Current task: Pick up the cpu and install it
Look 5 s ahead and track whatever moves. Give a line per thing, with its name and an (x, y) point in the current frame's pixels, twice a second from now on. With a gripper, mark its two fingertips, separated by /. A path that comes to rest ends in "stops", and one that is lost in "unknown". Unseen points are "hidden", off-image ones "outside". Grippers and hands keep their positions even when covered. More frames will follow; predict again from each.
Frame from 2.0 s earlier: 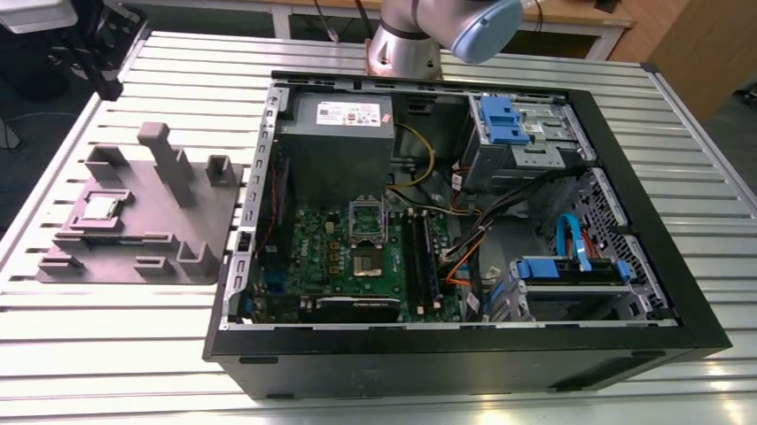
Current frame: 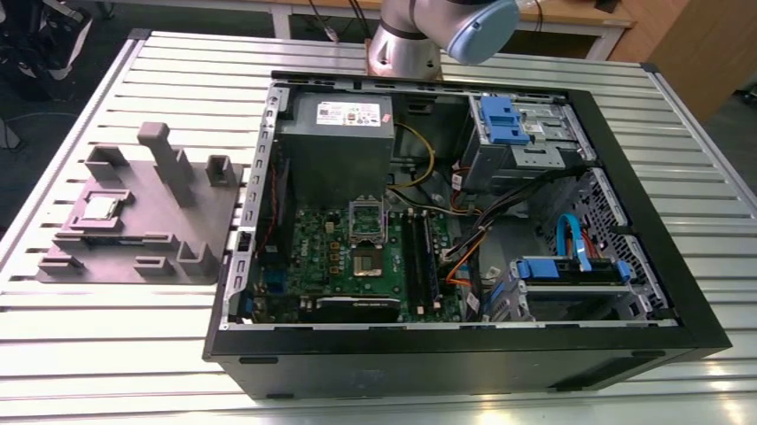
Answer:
gripper: (73, 104)/(72, 104) (72, 104)/(72, 104) (76, 104)/(69, 104) (84, 105)/(60, 103) (95, 103)/(47, 100) (96, 102)/(48, 100) (90, 103)/(42, 100) (89, 103)/(41, 101) stops

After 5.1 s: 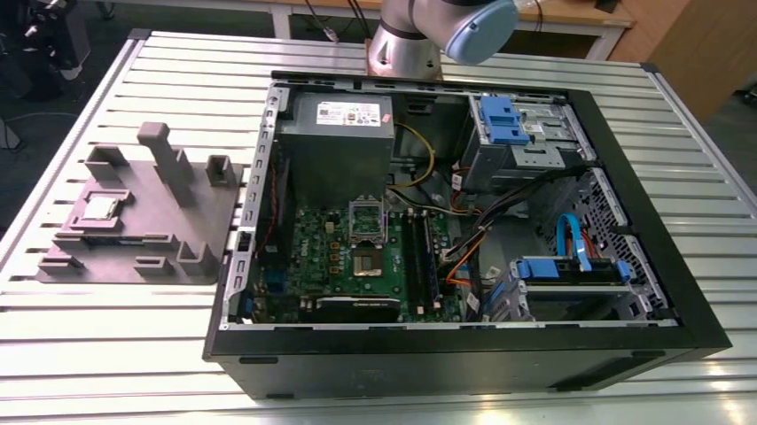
gripper: (83, 104)/(35, 101) (83, 104)/(35, 101) (83, 104)/(35, 101) (83, 104)/(35, 101) (84, 105)/(36, 102) (86, 108)/(38, 105) (87, 111)/(40, 108) (89, 113)/(42, 111) stops

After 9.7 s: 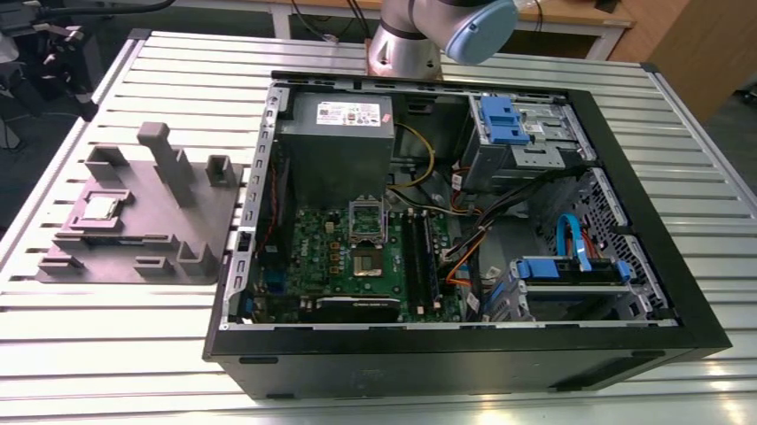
gripper: (96, 124)/(51, 122) (97, 126)/(52, 124) (98, 131)/(53, 129) (98, 134)/(52, 133) (94, 135)/(48, 134) (93, 135)/(48, 134) (94, 136)/(48, 135) stops

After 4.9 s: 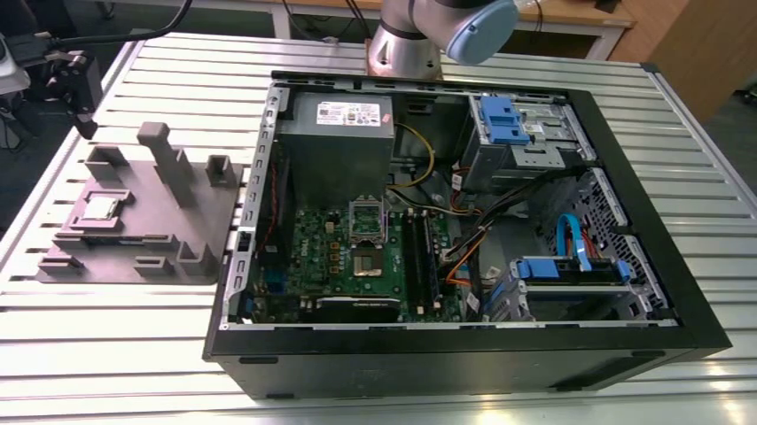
gripper: (96, 142)/(51, 141) (96, 142)/(51, 141) (97, 142)/(51, 142) (104, 145)/(48, 144) (103, 151)/(48, 150) (103, 158)/(48, 157) (101, 163)/(47, 162) (101, 164)/(47, 163) (102, 164)/(48, 164) (105, 169)/(52, 168) (108, 173)/(55, 172)

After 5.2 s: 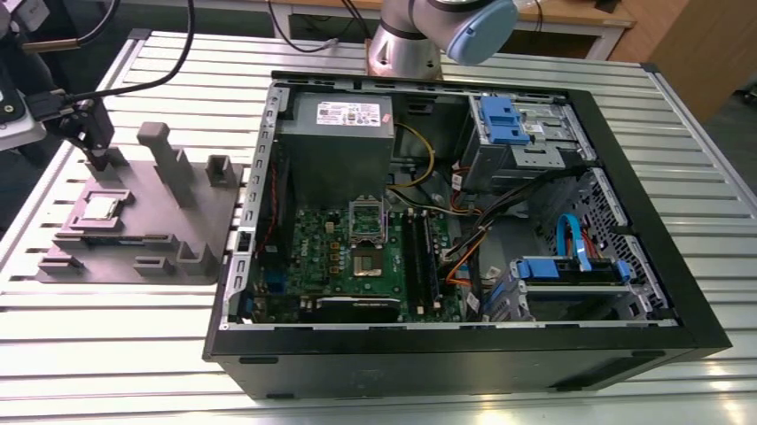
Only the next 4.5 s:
gripper: (108, 173)/(55, 172) (108, 173)/(56, 172) (109, 173)/(56, 173) (111, 177)/(59, 176) (114, 182)/(63, 182) (116, 185)/(65, 184) (116, 185)/(65, 184) (117, 187)/(67, 186) (120, 192)/(71, 191) (123, 196)/(75, 195)

